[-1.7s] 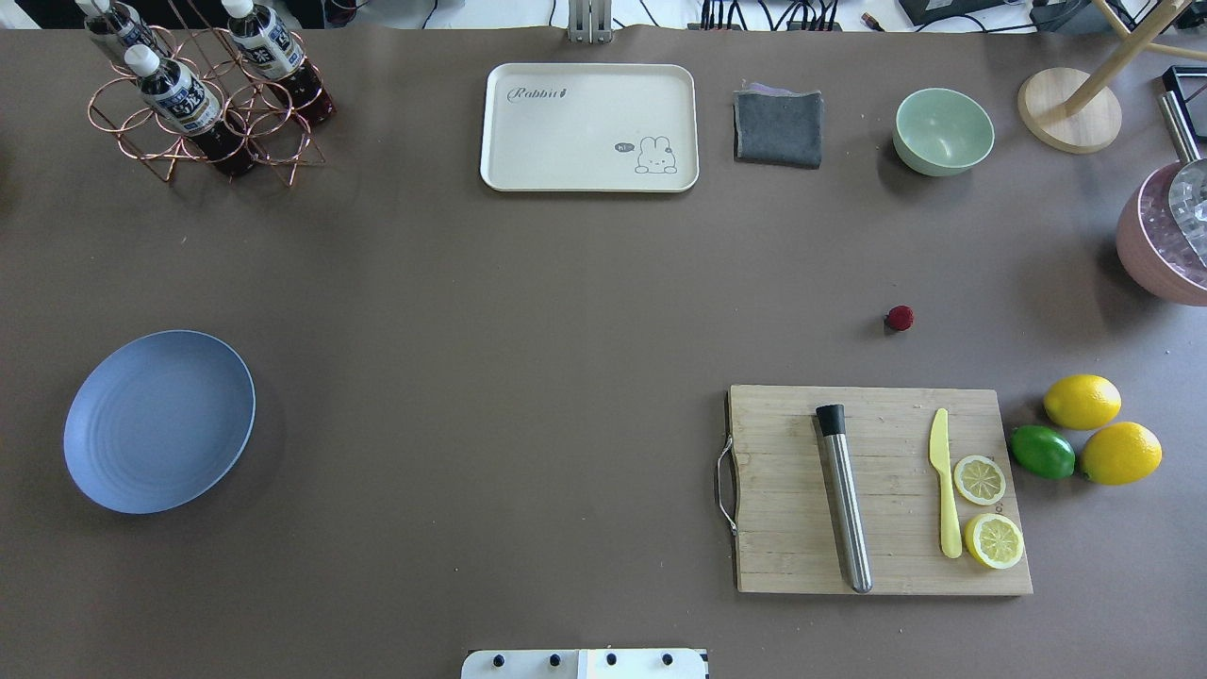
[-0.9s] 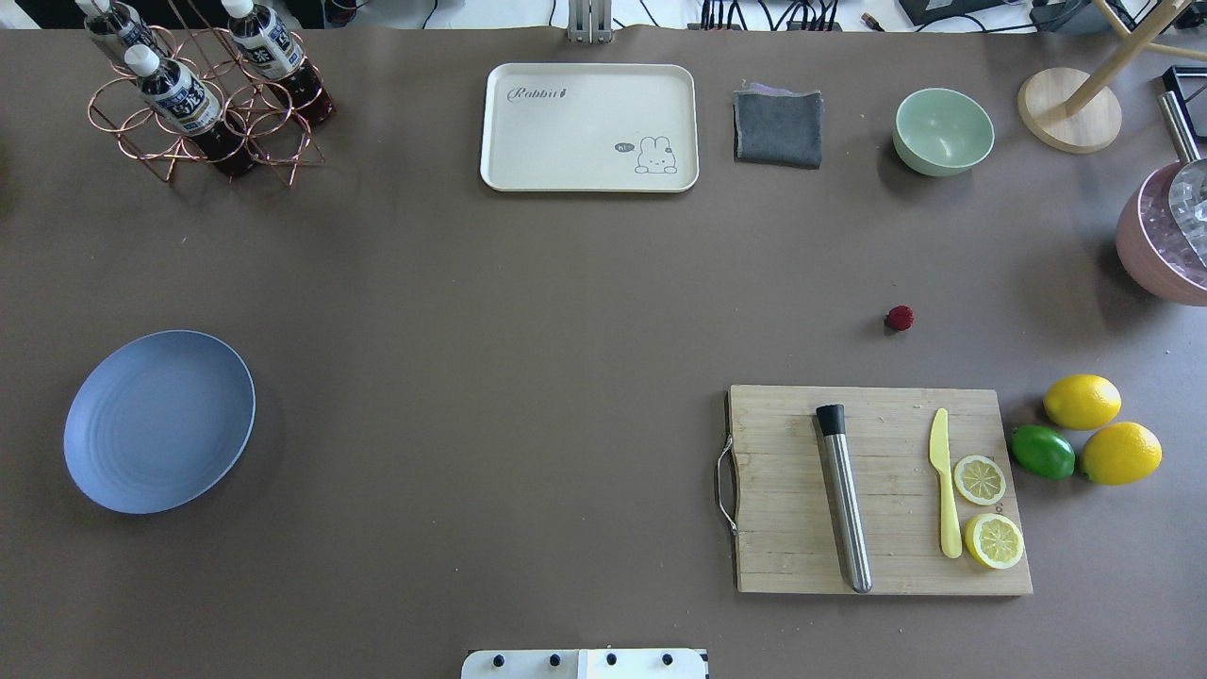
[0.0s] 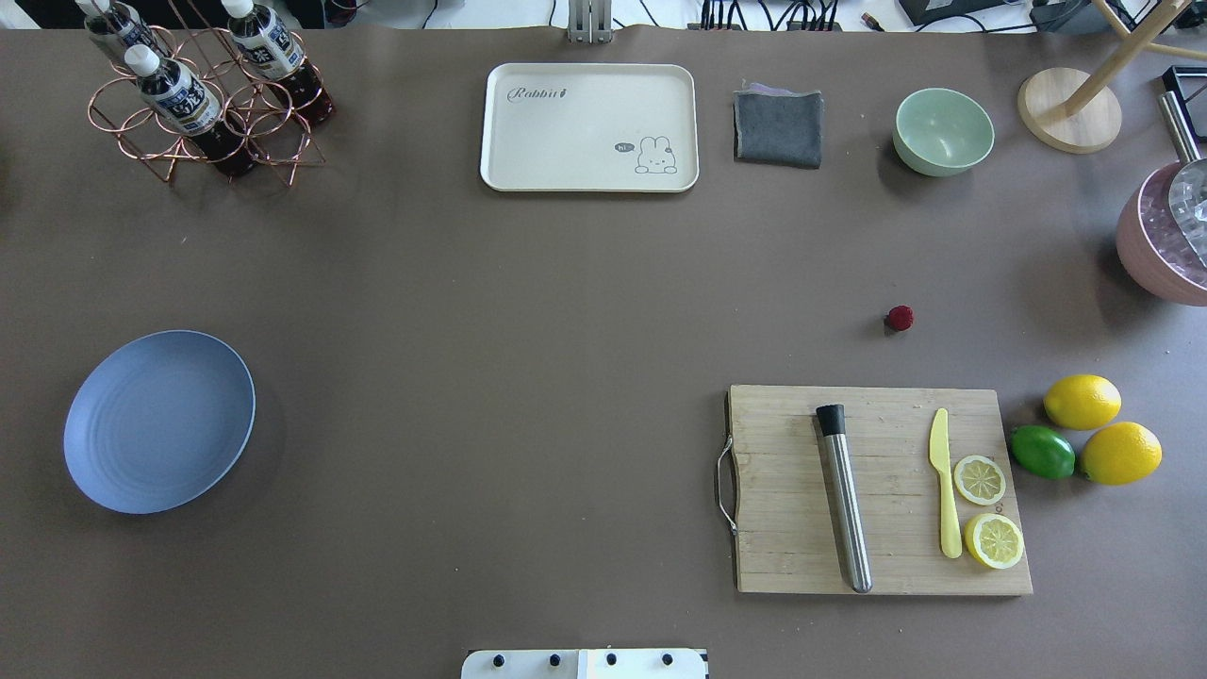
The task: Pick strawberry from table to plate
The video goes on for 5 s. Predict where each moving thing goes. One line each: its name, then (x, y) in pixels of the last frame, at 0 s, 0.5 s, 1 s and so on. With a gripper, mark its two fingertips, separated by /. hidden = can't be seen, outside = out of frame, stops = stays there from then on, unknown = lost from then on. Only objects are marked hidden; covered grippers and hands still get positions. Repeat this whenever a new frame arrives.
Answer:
blue plate: (158, 421) (158, 421) (158, 421) (158, 421) (158, 421) (158, 421) (158, 421) (158, 421) (160, 422) (178, 418) (275, 361)
robot's left gripper: outside outside outside outside outside/(11, 297) (43, 343)/(89, 356) (56, 377)/(97, 391) (71, 388)/(105, 401) (97, 400)/(110, 406) (110, 399)/(113, 401) (188, 360)/(190, 360)

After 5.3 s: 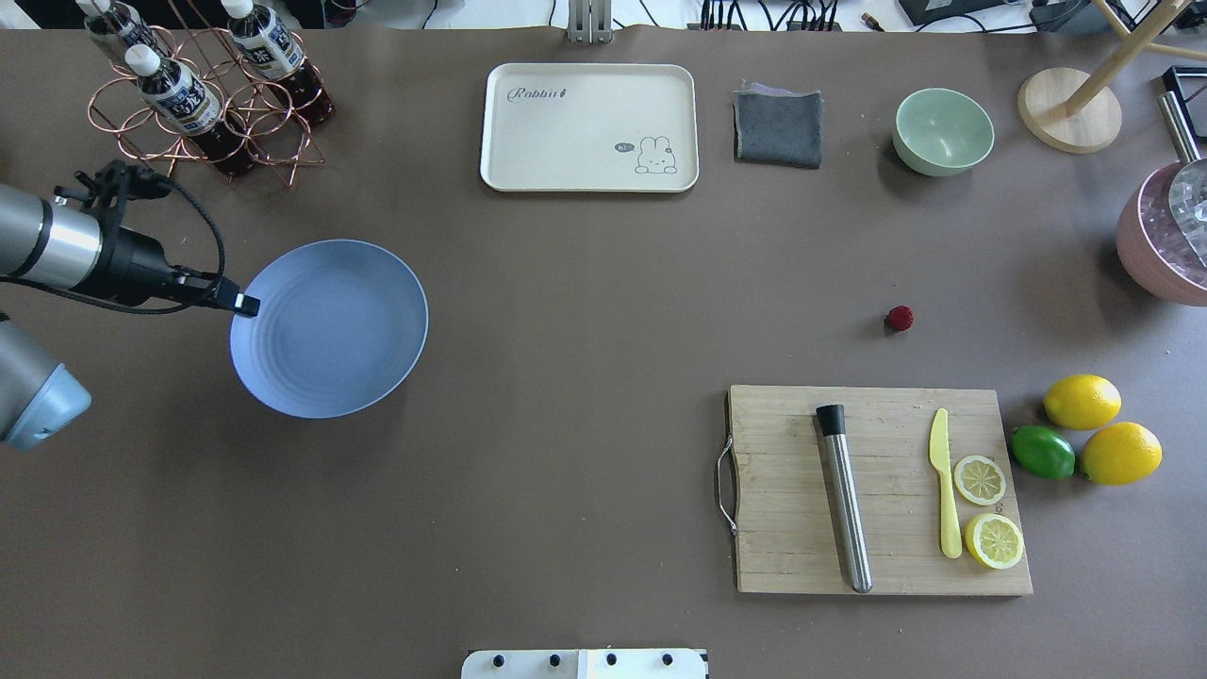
blue plate: (330, 328) (420, 333) (511, 337) (588, 341) stops
robot's left gripper: (259, 312)/(261, 312) (406, 294)/(408, 294) (494, 328)/(496, 328) (504, 323)/(509, 323) (397, 264)/(446, 266) (211, 215)/(264, 224) (4, 187)/(57, 208) outside outside outside outside
robot's right gripper: outside outside outside outside outside (1088, 266)/(1162, 269) (908, 268)/(978, 277) (863, 287)/(932, 296) (850, 304)/(918, 311) (859, 317)/(926, 317) (866, 312)/(930, 312)

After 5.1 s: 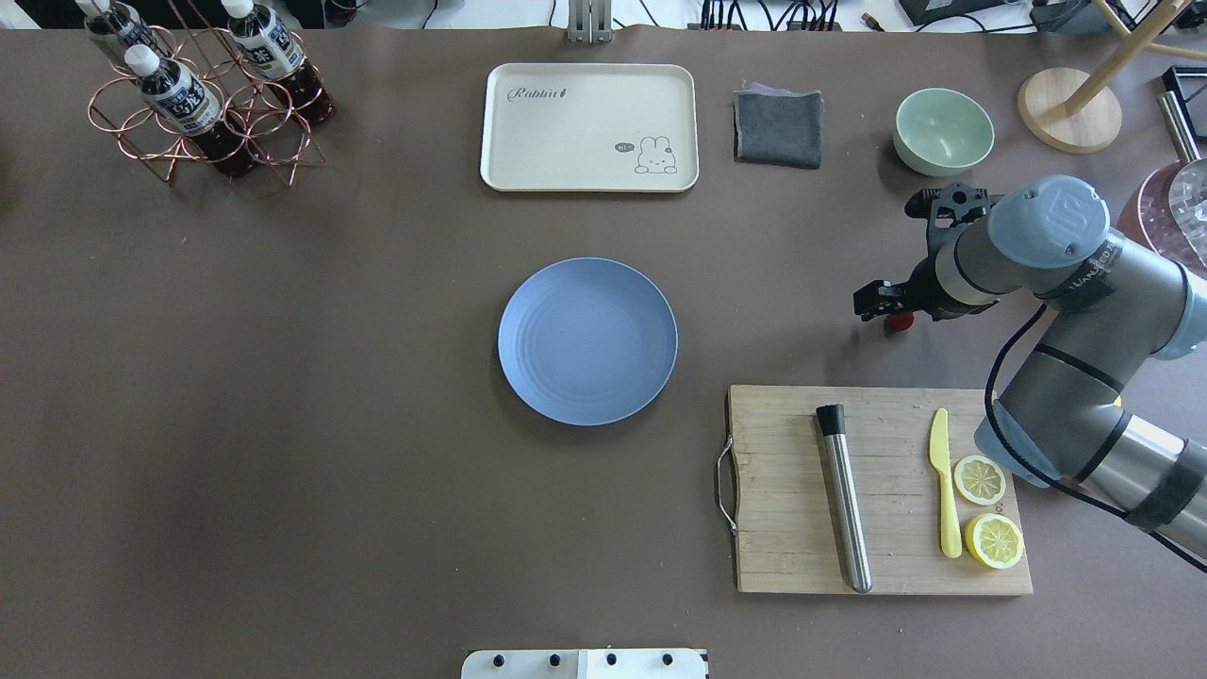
red strawberry: (900, 319) (897, 319) (894, 319) (825, 301) (745, 296) (639, 321) hidden hidden hidden hidden (583, 339)
robot's right gripper: (865, 310)/(927, 311) (877, 312)/(907, 312) (877, 309)/(900, 310) (807, 274)/(830, 280) (699, 296)/(721, 306) (592, 313)/(611, 327) (577, 323)/(596, 336) (580, 326)/(599, 338) (570, 304)/(620, 335) (635, 230)/(697, 261) (866, 183)/(941, 193)

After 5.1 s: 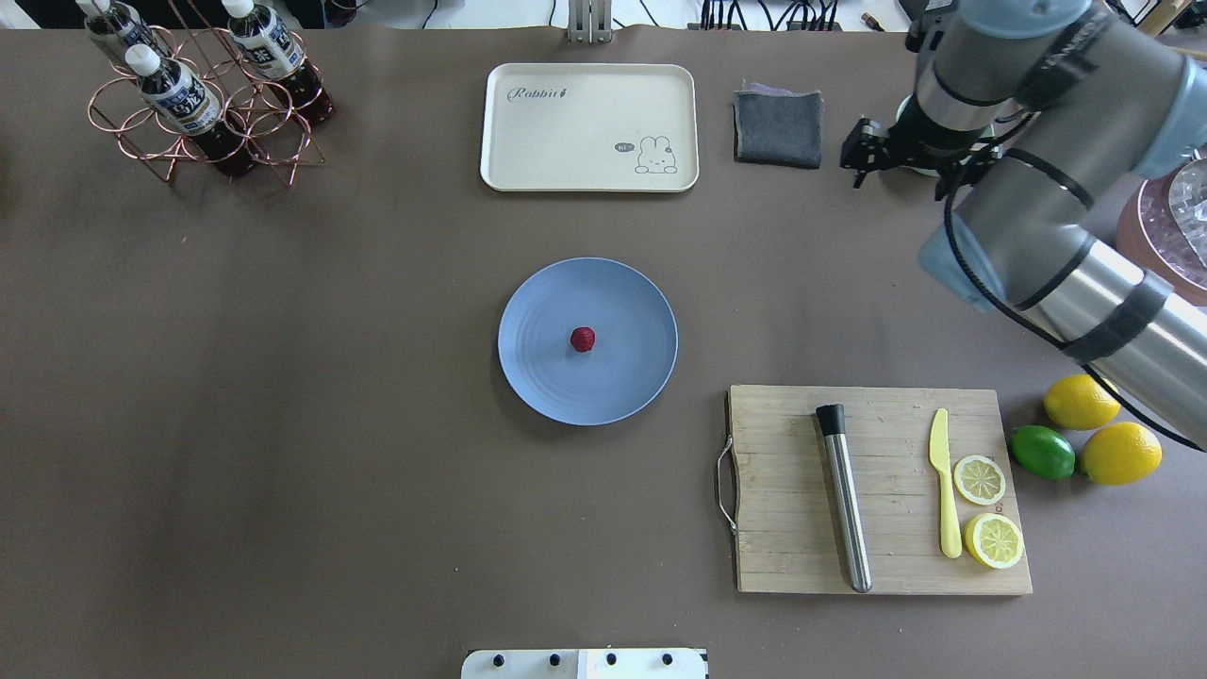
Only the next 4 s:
robot's right gripper: (938, 187)/(1016, 191) (1190, 227)/outside outside outside outside stops

